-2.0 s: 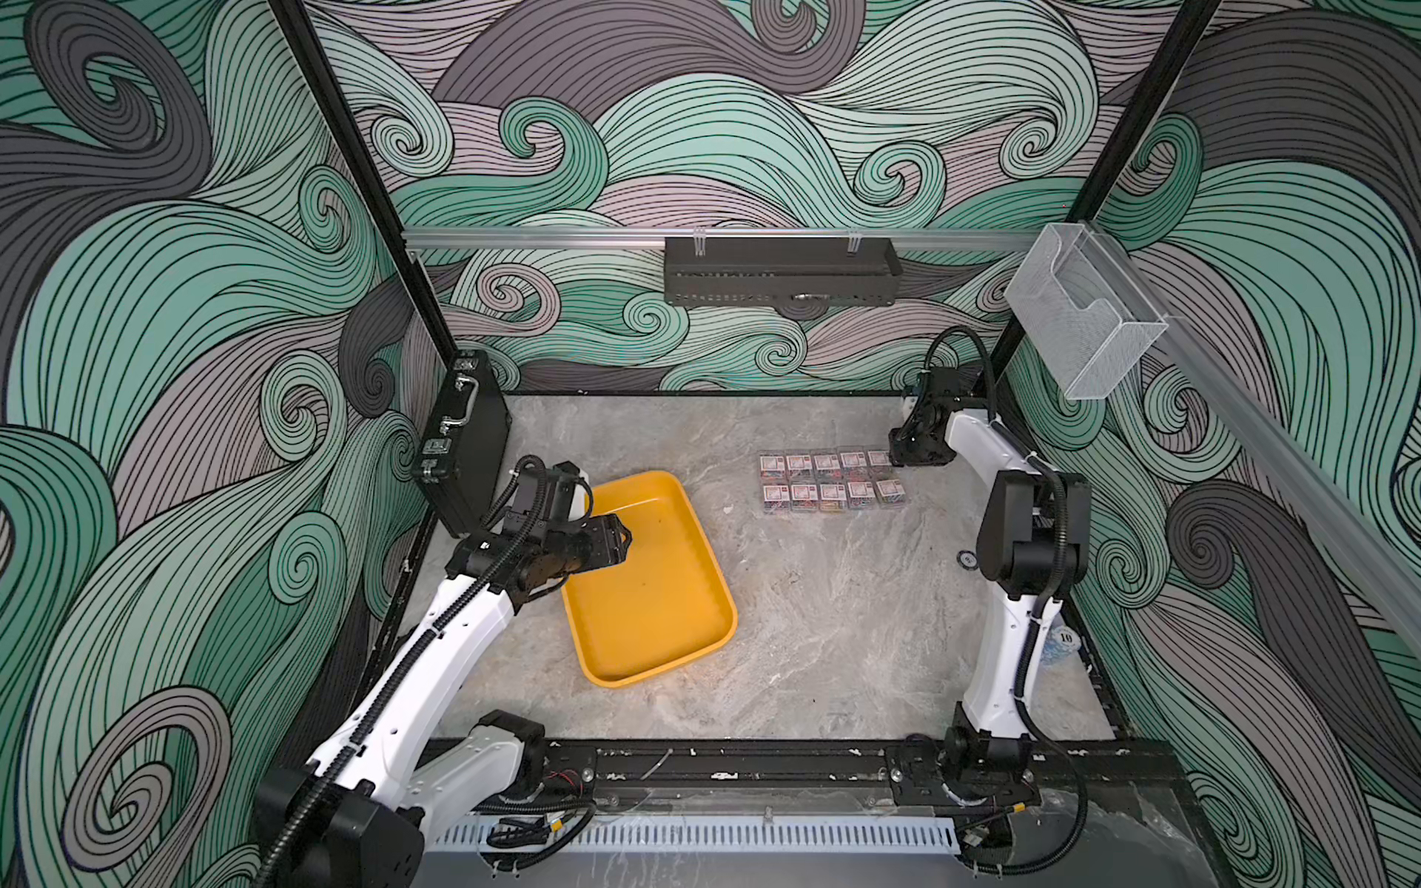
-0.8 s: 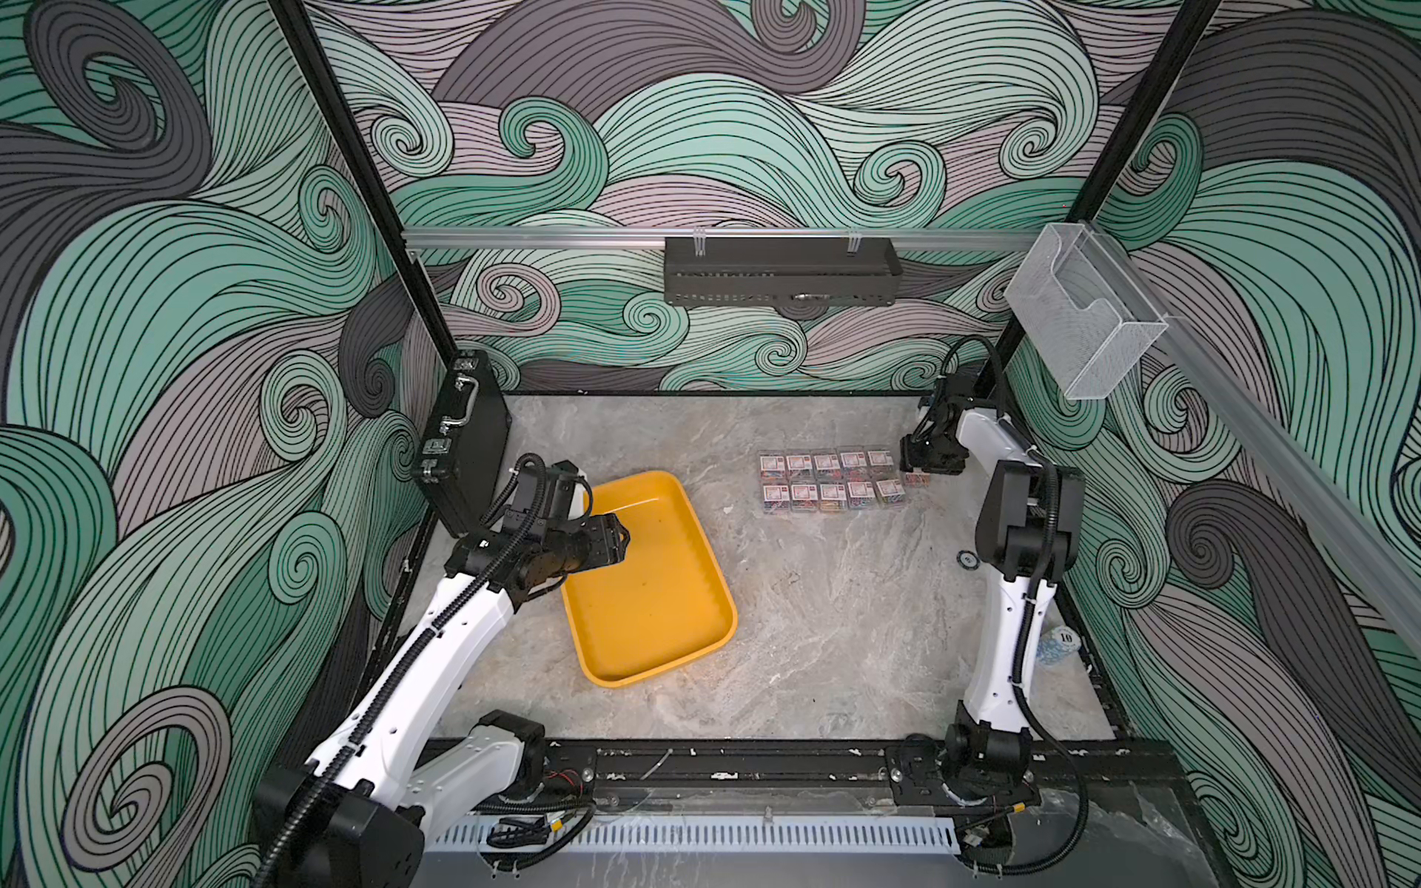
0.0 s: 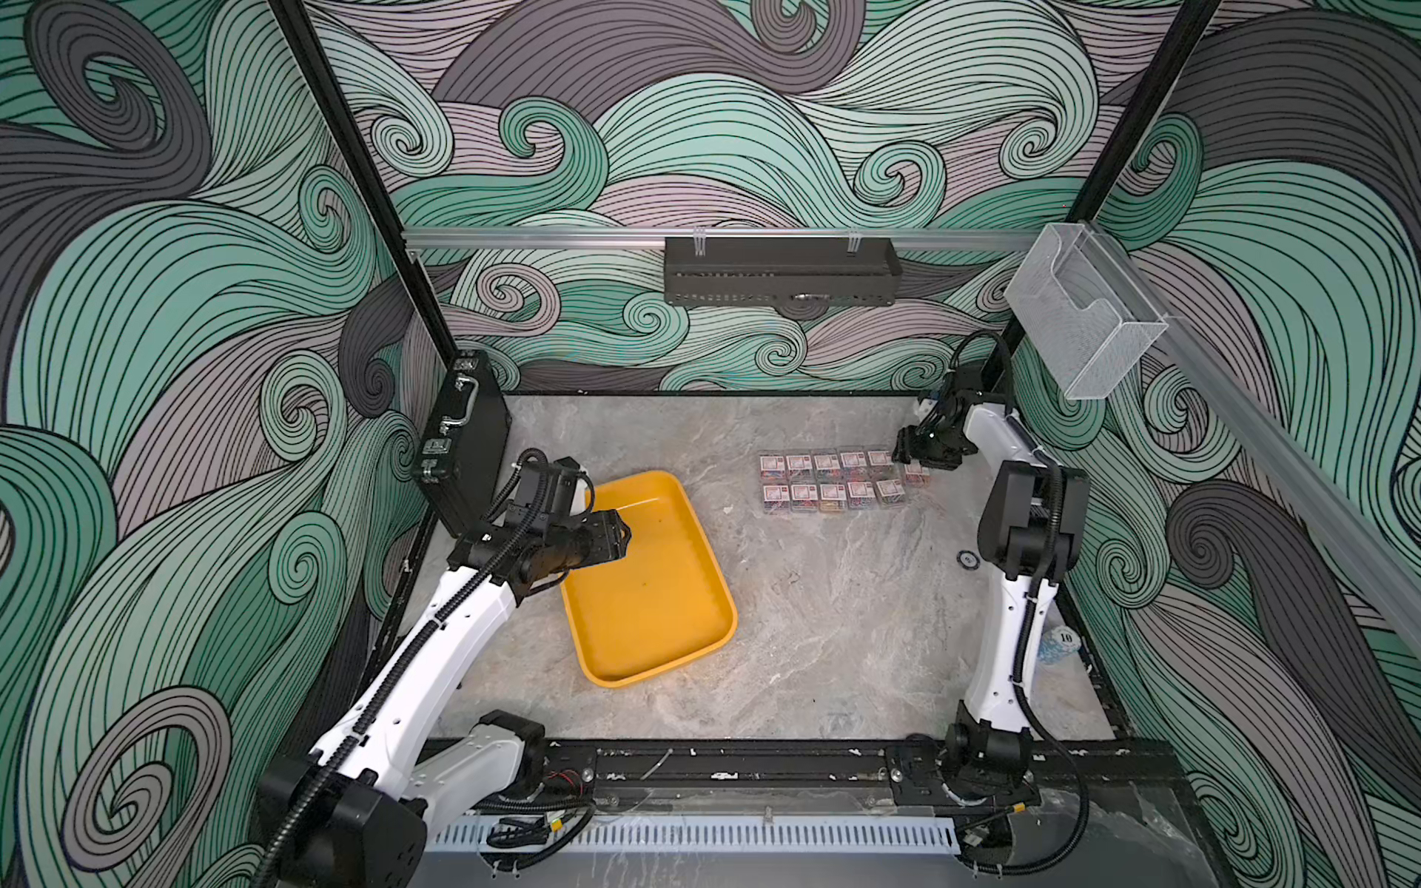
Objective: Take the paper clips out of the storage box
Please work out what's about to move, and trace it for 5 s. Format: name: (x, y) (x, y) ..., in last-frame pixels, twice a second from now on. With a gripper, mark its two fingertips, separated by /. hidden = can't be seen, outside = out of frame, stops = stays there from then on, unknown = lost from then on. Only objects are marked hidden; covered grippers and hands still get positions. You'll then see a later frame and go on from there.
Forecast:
robot's left gripper: (594, 544)/(630, 535) (594, 544)/(630, 535) (594, 544)/(630, 535) (594, 544)/(630, 535) (594, 544)/(630, 535) (594, 544)/(630, 535) (594, 544)/(630, 535) (570, 549)/(607, 536) (537, 588)/(564, 573) (557, 593)/(573, 584) (573, 583)/(576, 581)
robot's right gripper: (894, 458)/(923, 463) (900, 458)/(929, 462) (904, 459)/(929, 462) (905, 462)/(927, 464) (905, 463)/(927, 464) (901, 464)/(922, 465) (897, 465)/(921, 466) (901, 459)/(930, 461) (907, 442)/(935, 445) (888, 462)/(915, 464) (882, 485)/(907, 486)

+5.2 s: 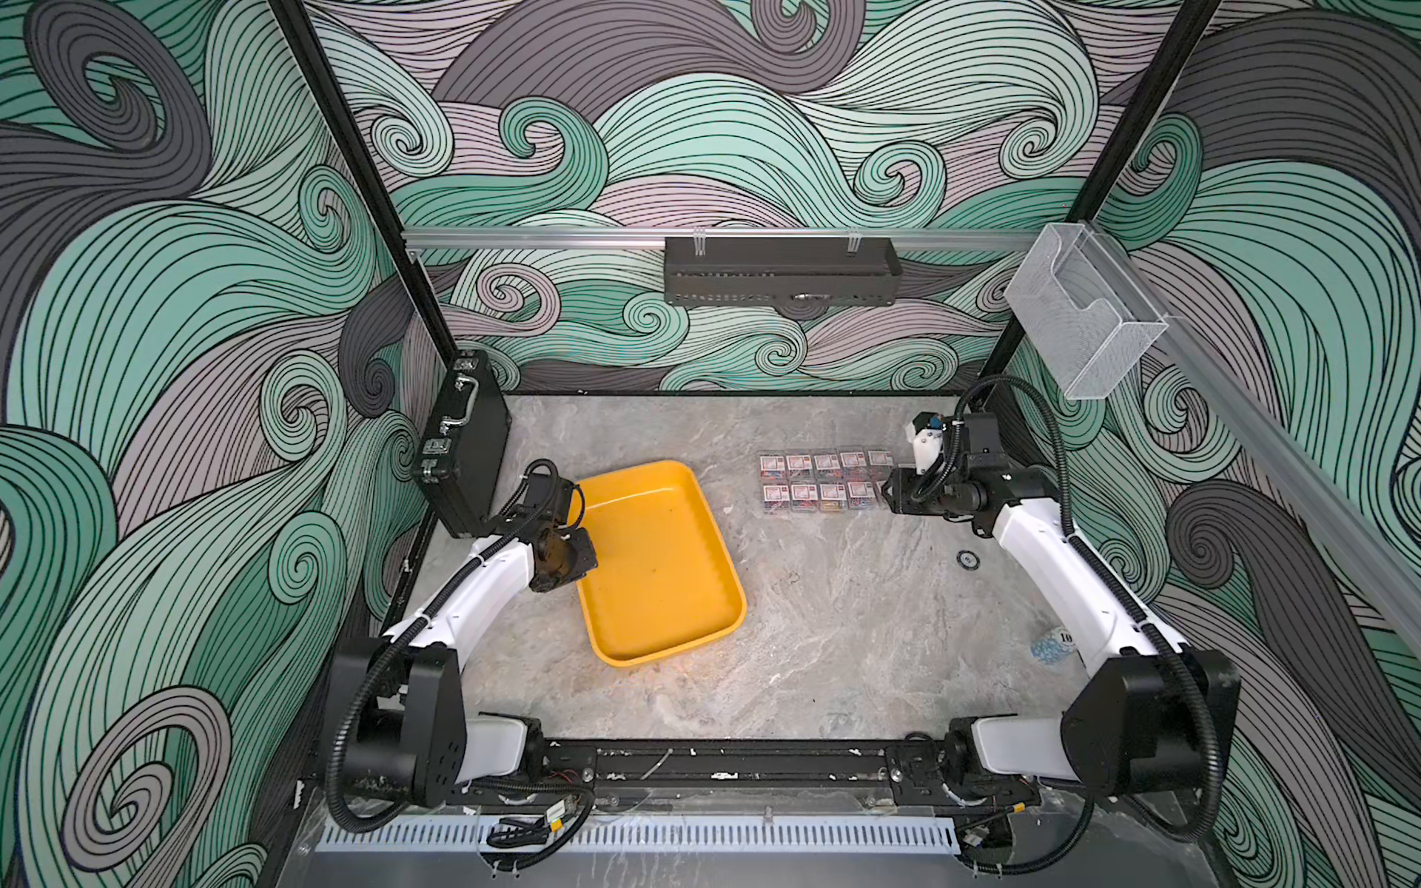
yellow plastic tray: (655, 562) (666, 533) (668, 513) (669, 493) (671, 476) stops
robot's left gripper: (579, 569)/(582, 568) (596, 527)/(598, 526) (594, 487)/(595, 487) (603, 473)/(605, 472) (617, 465)/(618, 464) (617, 462)/(621, 461) (597, 456)/(619, 449) (569, 443)/(618, 432) (540, 463)/(593, 452) (513, 518)/(561, 502) (518, 523)/(566, 512)
robot's right gripper: (882, 491)/(907, 492) (876, 500)/(900, 501) (878, 507)/(902, 509) (877, 513)/(902, 515) (869, 515)/(892, 517) (861, 514)/(884, 514) (860, 513)/(890, 513) (856, 506)/(911, 506) (877, 507)/(935, 511) (930, 493)/(986, 512) (925, 508)/(980, 523)

